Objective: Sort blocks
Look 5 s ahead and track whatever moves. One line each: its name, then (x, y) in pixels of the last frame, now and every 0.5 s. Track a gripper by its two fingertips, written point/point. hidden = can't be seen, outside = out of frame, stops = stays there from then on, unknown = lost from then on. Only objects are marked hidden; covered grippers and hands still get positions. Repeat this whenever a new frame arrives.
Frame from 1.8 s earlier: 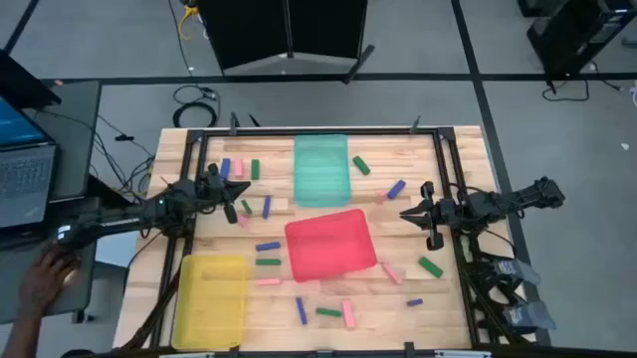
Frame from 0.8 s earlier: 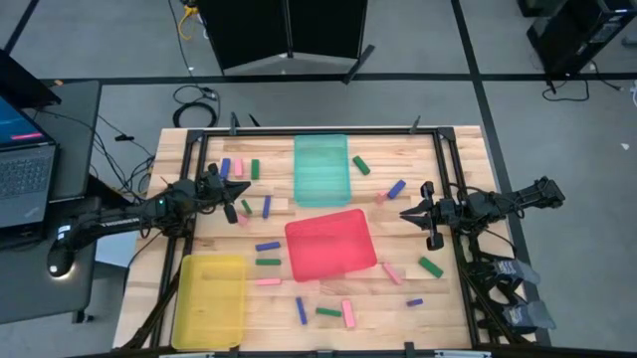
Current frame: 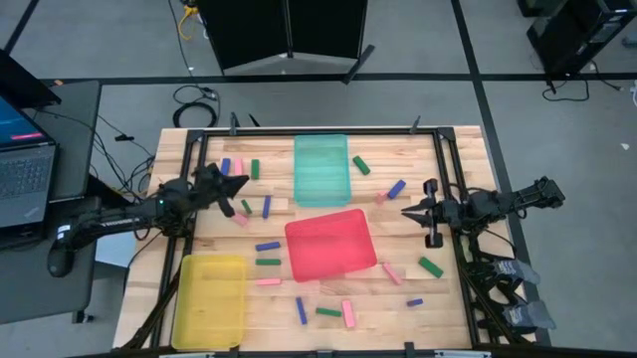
robot's left gripper: (250, 178)/(250, 178) (253, 184)/(253, 185) (253, 174)/(258, 185) (251, 184)/(256, 197) (239, 198)/(244, 210) (235, 195)/(245, 215) (235, 191)/(246, 212) (237, 194)/(249, 213) (235, 194)/(249, 212) (234, 195)/(247, 212) (240, 193)/(252, 211)
robot's right gripper: (402, 213)/(402, 210) (450, 177)/(450, 174) (430, 175)/(429, 173) (435, 152)/(436, 151) (424, 149)/(425, 147) (408, 148)/(409, 146) (402, 148)/(404, 146) stops

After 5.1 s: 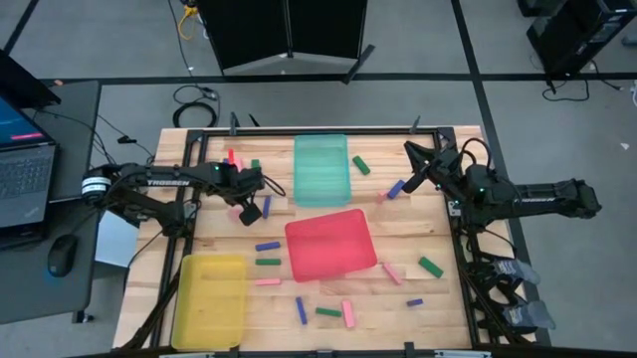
green block: hidden hidden hidden hidden hidden hidden (309, 169) (330, 162) (329, 191) stops
robot's left gripper: (240, 194)/(252, 212) (243, 196)/(253, 212) (244, 200)/(252, 212) (244, 202)/(249, 211) (246, 204)/(249, 209) (261, 191)/(265, 197) (310, 164)/(313, 169) (328, 160)/(332, 164) (330, 158)/(337, 170) (322, 140)/(329, 152) (293, 146)/(298, 158)
robot's right gripper: (404, 144)/(405, 142) (402, 144)/(404, 143) (402, 145)/(404, 143) (402, 145)/(404, 143) (402, 145)/(404, 143) (402, 145)/(404, 143) (403, 143)/(405, 142) (405, 141)/(407, 140) (398, 145)/(400, 144) (377, 188)/(380, 182) (376, 201)/(386, 186)

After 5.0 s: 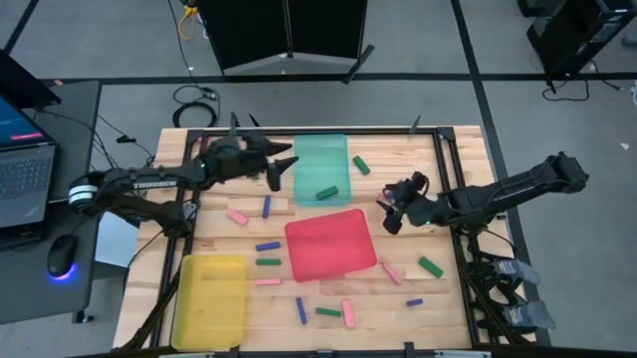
pink block: (381, 197) (381, 197) (381, 197) (381, 197) (381, 197) (372, 207) (362, 219) (355, 227) (352, 233) (349, 238) (347, 241)
robot's left gripper: (293, 146)/(298, 158) (284, 149)/(290, 161) (284, 148)/(289, 160) (284, 148)/(289, 159) (284, 147)/(289, 159) (283, 148)/(289, 159) (283, 146)/(288, 158) (282, 147)/(288, 157) (283, 149)/(289, 159) (283, 154)/(289, 164) (280, 158)/(287, 168)
robot's right gripper: (376, 201)/(386, 186) (378, 197)/(390, 184) (378, 198)/(390, 187) (374, 195)/(387, 185) (374, 191)/(379, 188) (368, 183)/(373, 179) (357, 215)/(356, 209) (340, 247)/(338, 234) (356, 245)/(350, 224) (375, 216)/(376, 197) (392, 174)/(402, 157)

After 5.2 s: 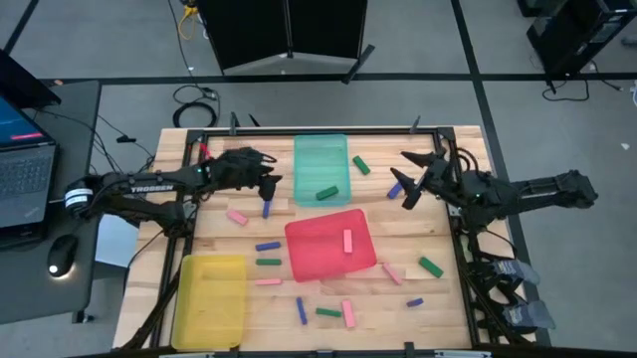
blue block: (267, 207) (267, 207) (267, 207) (264, 205) hidden hidden hidden hidden (222, 300) stops
robot's left gripper: (274, 170)/(282, 178) (261, 191)/(272, 197) (259, 200)/(274, 208) (257, 203)/(266, 208) (270, 199)/(272, 202) (234, 253)/(237, 256) (217, 298)/(220, 300) (212, 297)/(221, 307) (262, 256)/(269, 269) (276, 202)/(286, 214) (276, 199)/(286, 211)
robot's right gripper: (390, 168)/(401, 153) (380, 179)/(389, 163) (378, 182)/(386, 166) (378, 182)/(386, 166) (375, 188)/(382, 174) (363, 213)/(367, 197) (362, 217)/(365, 201) (362, 219)/(365, 203) (377, 188)/(388, 181) (391, 181)/(406, 179) (387, 189)/(406, 188)

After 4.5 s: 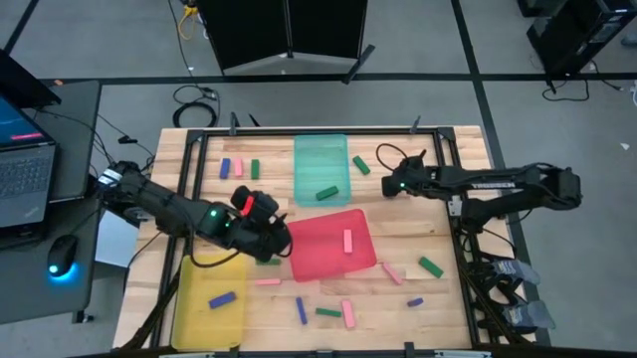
blue block: hidden hidden hidden hidden (348, 201) (312, 226) (266, 256) (220, 287) (218, 286) (213, 283) (213, 283)
robot's left gripper: (276, 202)/(286, 214) (276, 199)/(286, 211) (276, 199)/(286, 210) (276, 200)/(287, 211) (268, 200)/(279, 212) (260, 198)/(271, 210) (255, 192)/(265, 204) stops
robot's right gripper: (391, 181)/(406, 179) (387, 189)/(406, 188) (392, 191)/(399, 190) (390, 193)/(395, 192) (352, 196)/(356, 193) (291, 235)/(293, 228) (239, 275)/(238, 267) (218, 292)/(217, 285) (220, 301)/(218, 277) (237, 270)/(237, 251) (317, 214)/(323, 197)

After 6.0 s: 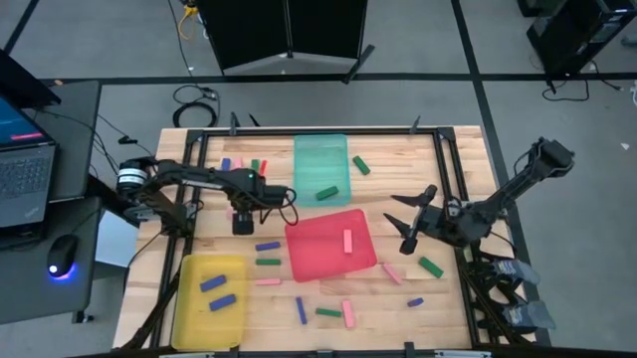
pink block: (237, 217) hidden hidden hidden hidden (321, 250) stops
robot's left gripper: (241, 201)/(241, 215) (239, 212)/(238, 224) (239, 216)/(238, 221) (280, 197)/(281, 203) (325, 233)/(326, 240) (328, 233)/(330, 251) (324, 211)/(326, 229) (304, 195)/(306, 214) stops
robot's right gripper: (384, 214)/(391, 197) (397, 208)/(406, 191) (399, 203)/(409, 188) (401, 200)/(411, 185) (403, 200)/(412, 185) (392, 217)/(399, 200) (362, 228)/(368, 211) (360, 178)/(370, 167) stops

